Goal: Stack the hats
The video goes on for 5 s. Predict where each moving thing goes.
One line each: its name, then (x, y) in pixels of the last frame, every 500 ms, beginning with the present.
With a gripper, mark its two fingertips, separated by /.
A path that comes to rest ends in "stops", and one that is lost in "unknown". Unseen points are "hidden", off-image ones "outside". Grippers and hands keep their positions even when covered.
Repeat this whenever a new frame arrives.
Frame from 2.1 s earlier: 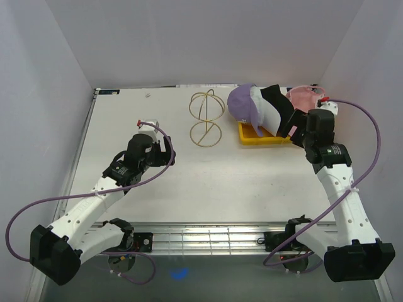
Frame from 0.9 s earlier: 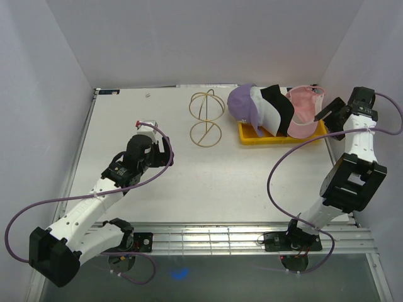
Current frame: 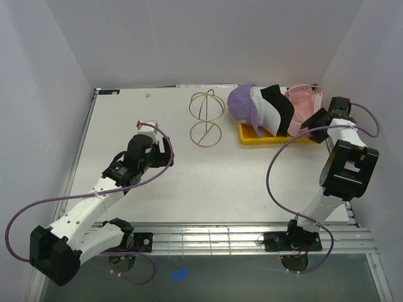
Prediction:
pink cap: (303, 110) (303, 110) (301, 108) (308, 100) (323, 75) (296, 59) (257, 65) (232, 71) (231, 78) (236, 81) (243, 83)
robot's left gripper: (152, 153)/(172, 154) (152, 154)/(173, 154) (153, 154)/(173, 154) (153, 154)/(173, 154) (159, 151)/(178, 152) (177, 103)/(197, 106) (222, 95)/(242, 106) (249, 107)/(271, 125) (246, 103)/(259, 112) (251, 104)/(252, 105) (254, 100)/(256, 101)
robot's right gripper: (302, 129)/(309, 138) (302, 131)/(308, 139) (307, 131)/(308, 131) (319, 114)/(320, 114) (341, 94)/(341, 94) (310, 75)/(310, 75) (266, 83)/(266, 83) (260, 85)/(260, 85) (257, 89)/(257, 89) (258, 88)/(258, 88) (252, 82)/(264, 84)

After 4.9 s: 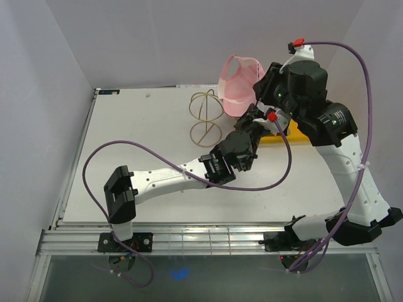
pink cap: (241, 86) (247, 77) (215, 58) (206, 91) (200, 100) (200, 111) (199, 113) (199, 113) (200, 114) (200, 116) (203, 116)
robot's left gripper: (254, 103)/(255, 104) (241, 84)/(243, 85) (200, 60)/(202, 59) (182, 91)/(183, 90) (176, 102)/(176, 101) (176, 113)/(176, 112) (177, 116)/(177, 115) (177, 121)/(177, 120) (178, 124)/(178, 123) (179, 132)/(180, 129) (181, 140)/(184, 133)
robot's right gripper: (254, 85)/(260, 86) (251, 77)/(269, 80) (252, 76)/(274, 81) (241, 93)/(262, 96) (238, 105)/(258, 107) (232, 108)/(252, 110) (225, 101)/(242, 104) (220, 99)/(235, 103) (219, 95)/(229, 98) (216, 94)/(225, 97) (214, 91)/(222, 94)

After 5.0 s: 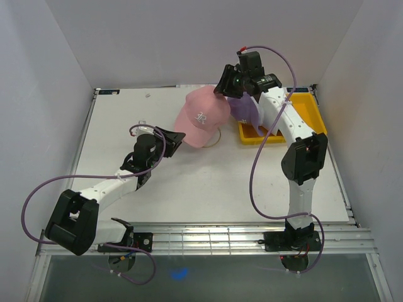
robot's left gripper: (180, 141)/(184, 133) (177, 149)/(182, 141) (171, 132)/(179, 125) (178, 117)/(187, 110) (180, 112)/(188, 105) (182, 106)/(189, 100) (182, 104)/(188, 98) (182, 103)/(189, 97) (180, 90)/(188, 83) (177, 91)/(186, 84) (171, 101)/(180, 95)
robot's right gripper: (214, 91)/(222, 94) (213, 92)/(221, 95) (213, 90)/(221, 92) (212, 91)/(221, 93) (213, 92)/(222, 94) (218, 93)/(228, 94) (221, 102)/(232, 103) (225, 108)/(235, 108) (226, 114)/(236, 114) (259, 87)/(270, 90) (285, 97)/(297, 102)

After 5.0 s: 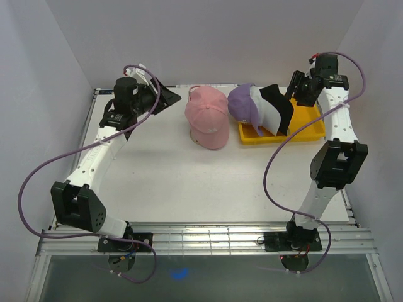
tan cap: hidden hidden (302, 114) (304, 90) (301, 109) (301, 118) (301, 118) (300, 118) (301, 118) (301, 117) (301, 114)
black cap: (278, 109) (279, 108) (288, 108) (298, 85) (290, 106) (287, 115) stops
robot's left gripper: (171, 102)/(180, 97) (172, 109)/(181, 104) (172, 113)/(181, 108) (172, 114)/(180, 110) (172, 115)/(180, 111) stops
robot's right gripper: (283, 99)/(296, 104) (280, 113)/(285, 115) (296, 112)/(297, 113) (302, 85)/(304, 86) (289, 116)/(291, 117) (288, 98)/(302, 103) (290, 110)/(300, 113) (286, 116)/(296, 120) (289, 119)/(296, 121) (290, 124)/(294, 125) (299, 116)/(299, 116)

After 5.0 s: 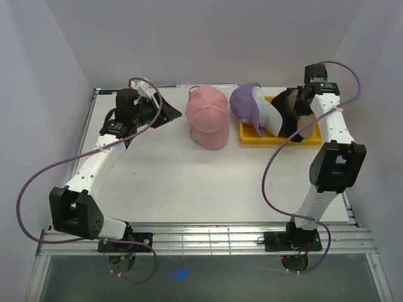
tan cap: (301, 113) (310, 92) (287, 64) (234, 44) (206, 35) (197, 43) (195, 53) (202, 60) (204, 75) (203, 90) (204, 97)
robot's left gripper: (172, 118)/(181, 113) (173, 118)/(181, 113) (173, 117)/(182, 112) (179, 96)/(186, 89) (180, 81)/(183, 70) (183, 76)/(180, 66) (181, 72)/(180, 69) (187, 77)/(186, 73) (190, 93)/(190, 90) (190, 107)/(190, 104) (191, 112)/(191, 110)
robot's right gripper: (300, 114)/(300, 114) (310, 96)/(310, 96) (291, 73)/(291, 73) (235, 60)/(235, 60) (224, 55)/(224, 55) (215, 64)/(215, 64) (215, 70)/(215, 70) (220, 77)/(220, 77) (221, 95)/(221, 95) (220, 108)/(220, 108) (223, 114)/(223, 114)

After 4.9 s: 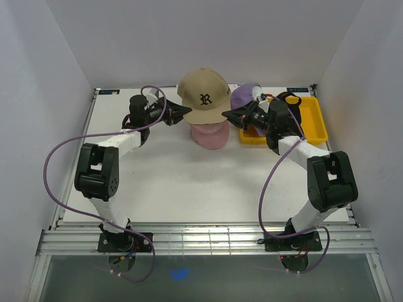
tan cap: (204, 96) (205, 103) (207, 108) (207, 113) (206, 117) (206, 118) stops
robot's left gripper: (191, 111)/(191, 110) (192, 119)/(192, 118) (193, 125)/(193, 124) (194, 130)/(194, 128) (194, 134)/(194, 133) (194, 135)/(194, 133) (190, 132)/(190, 131) (190, 132)/(190, 131) (190, 135)/(191, 133) stops
robot's right gripper: (223, 114)/(223, 114) (224, 120)/(224, 120) (226, 126)/(226, 126) (227, 131)/(227, 131) (227, 135)/(227, 135) (227, 134)/(227, 135) (237, 124)/(242, 131) (248, 114)/(254, 121) (251, 116)/(258, 123) (250, 113)/(257, 119) (243, 113)/(251, 119)

